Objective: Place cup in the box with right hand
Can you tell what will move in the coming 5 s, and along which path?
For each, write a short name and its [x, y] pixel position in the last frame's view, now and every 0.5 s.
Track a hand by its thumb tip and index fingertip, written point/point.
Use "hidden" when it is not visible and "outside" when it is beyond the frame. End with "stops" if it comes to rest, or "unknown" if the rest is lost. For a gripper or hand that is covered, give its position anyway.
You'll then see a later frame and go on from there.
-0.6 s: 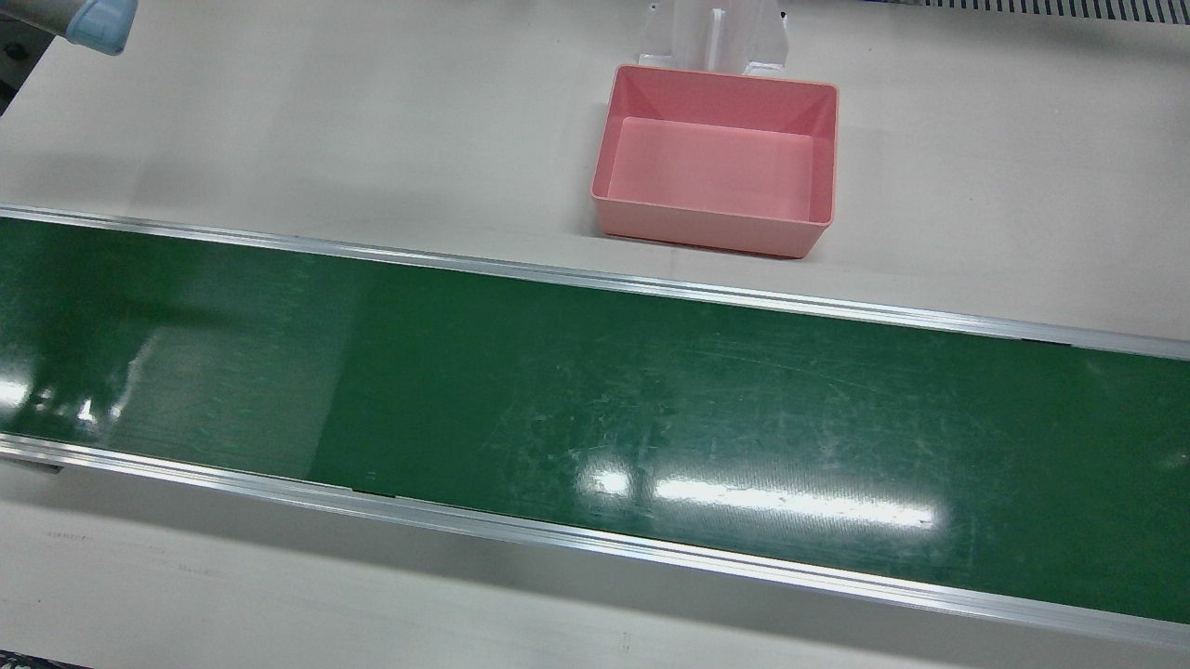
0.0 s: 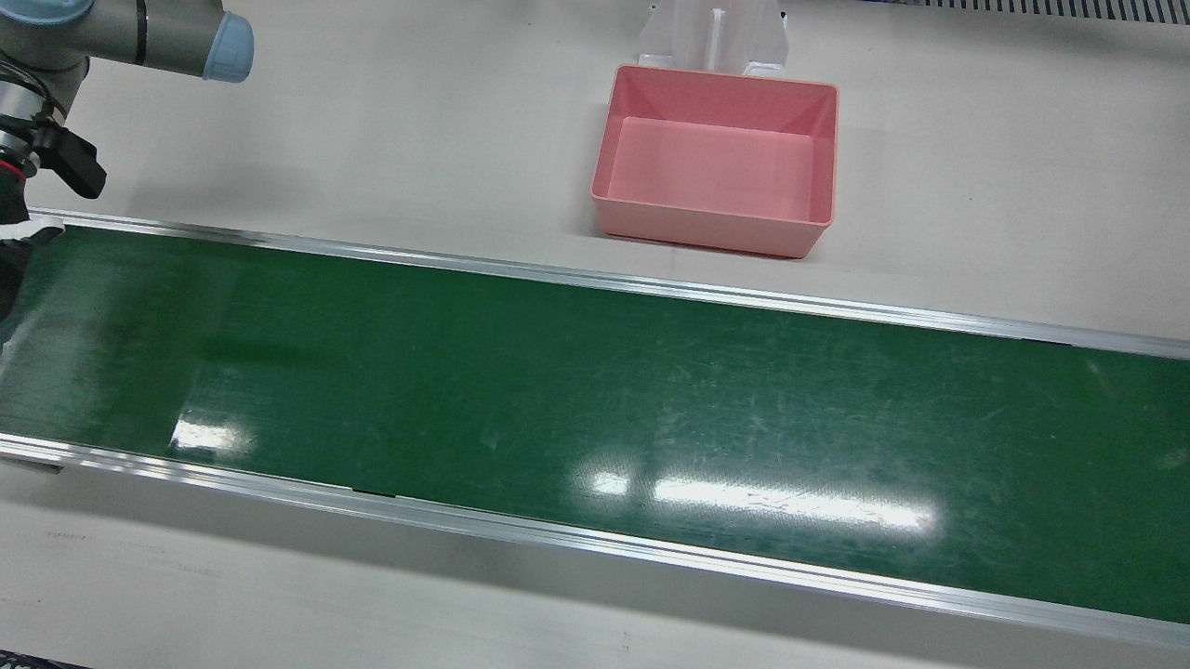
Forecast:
light blue cup: hidden hidden [1043, 448] [909, 429] [772, 409] [640, 392] [511, 375] [384, 358] [269, 344] [195, 329] [170, 306]
robot hand: [63, 229]/[0, 420] [111, 235]/[22, 434] [159, 241]/[44, 447] [187, 244]/[76, 440] [215, 246]/[109, 432] [229, 248]/[128, 430] [237, 248]/[140, 431] [244, 249]/[151, 431] [245, 249]/[155, 433] [241, 266]/[175, 408] [240, 272]/[202, 371]

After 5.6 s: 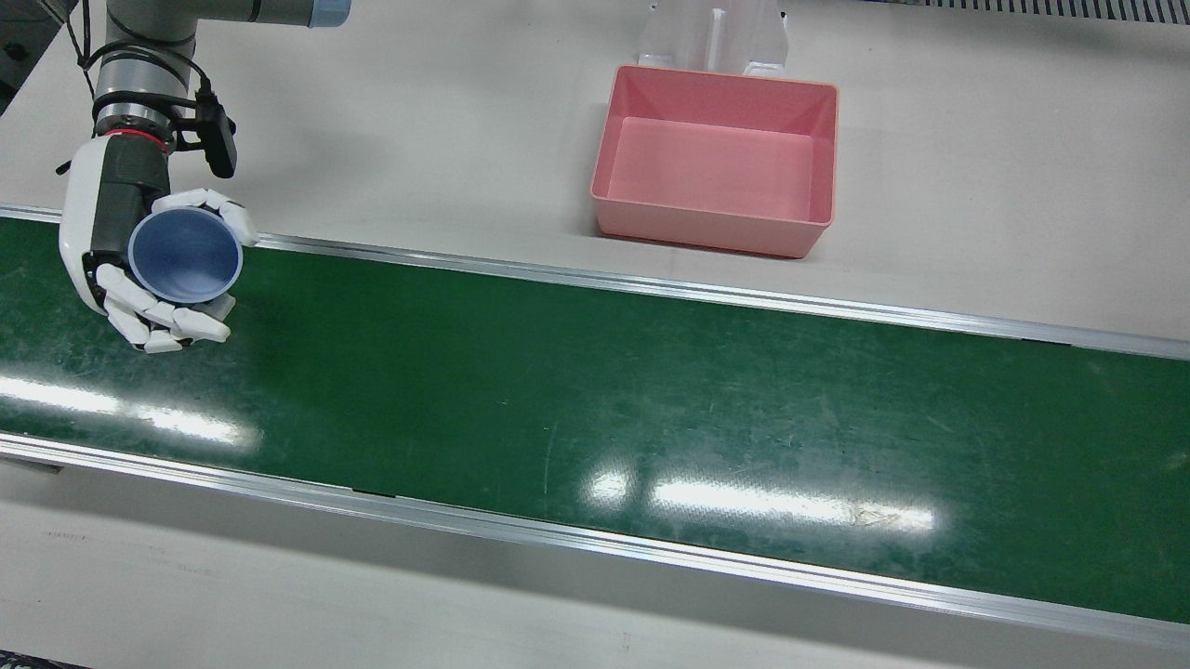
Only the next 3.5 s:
light blue cup: [190, 262] [357, 233] [525, 205] [692, 176] [773, 185] [776, 190] [775, 195] [774, 200]
robot hand: [253, 240]/[229, 334] [391, 162]/[386, 273] [529, 85]/[544, 212] [667, 7]/[702, 151] [650, 2]/[665, 157] outside outside outside

